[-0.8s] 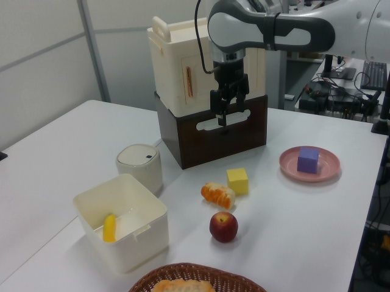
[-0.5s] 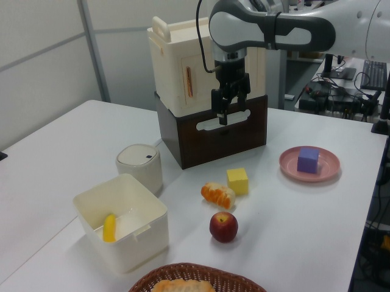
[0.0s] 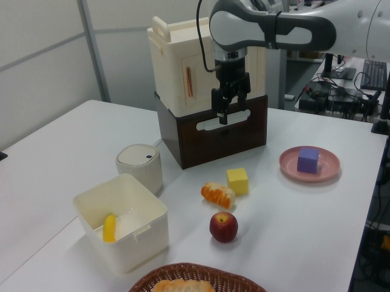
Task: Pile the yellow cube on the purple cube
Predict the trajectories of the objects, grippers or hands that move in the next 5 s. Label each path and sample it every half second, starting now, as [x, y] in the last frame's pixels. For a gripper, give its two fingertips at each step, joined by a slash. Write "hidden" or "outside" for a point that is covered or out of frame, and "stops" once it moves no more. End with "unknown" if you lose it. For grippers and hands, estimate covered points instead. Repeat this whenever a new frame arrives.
yellow cube: [238, 181] [238, 181] [238, 181] [238, 181] [238, 181] [238, 181] [238, 181] [238, 181] [238, 180] [240, 163] [269, 135]
gripper: [241, 111]/[225, 124] [241, 111]/[225, 124] [241, 111]/[225, 124] [241, 112]/[227, 125] [244, 121]/[230, 134] [250, 134]/[241, 149] [243, 151]/[239, 166] [240, 165]/[238, 180] [239, 172]/[238, 185] [242, 157]/[241, 166] [273, 126]/[272, 135]

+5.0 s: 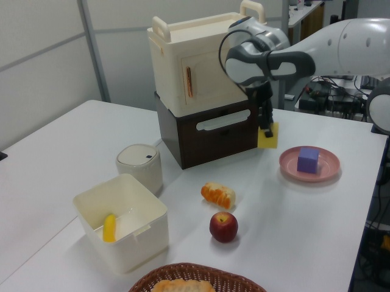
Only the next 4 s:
yellow cube: [268, 135] [283, 130] [299, 127] [315, 140] [312, 145] stops
gripper: [271, 128]/[270, 137] [284, 116]/[281, 125] [304, 121]/[302, 130] [319, 133]/[317, 141] [315, 136]/[314, 146] [307, 117]/[306, 130] [277, 108]/[270, 122] [242, 114]/[231, 131] [231, 122]/[217, 138]

